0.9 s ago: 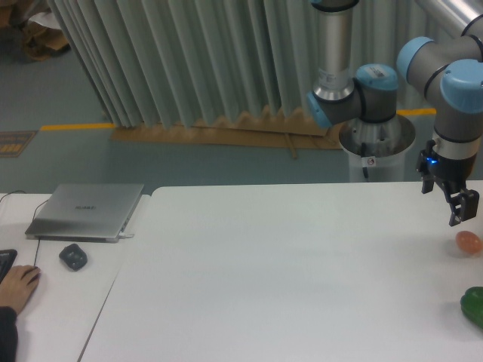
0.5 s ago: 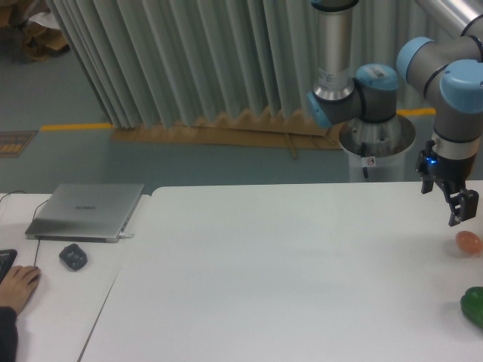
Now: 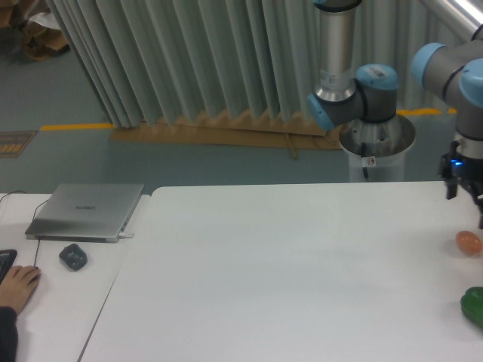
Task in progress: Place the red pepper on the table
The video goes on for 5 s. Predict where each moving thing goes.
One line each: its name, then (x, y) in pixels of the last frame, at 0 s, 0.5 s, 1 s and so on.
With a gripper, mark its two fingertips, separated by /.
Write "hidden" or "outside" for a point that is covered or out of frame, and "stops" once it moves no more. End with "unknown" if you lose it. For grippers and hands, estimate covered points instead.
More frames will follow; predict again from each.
gripper: outside/(454, 201) outside outside outside outside outside outside outside outside outside outside

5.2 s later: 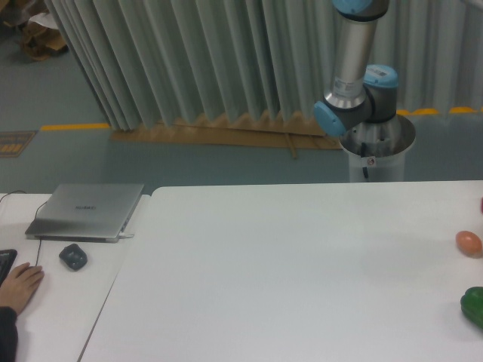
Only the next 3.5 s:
red bell pepper: (481, 205) (454, 219) (411, 248) (394, 271) (390, 290) (396, 292) (400, 294) (401, 294)
gripper: outside (469, 222)/(461, 211) (429, 250)/(421, 240) (409, 272)/(401, 263) (406, 291)/(398, 281) (420, 296)/(394, 267) (419, 291)/(393, 262) (413, 282)/(388, 254)

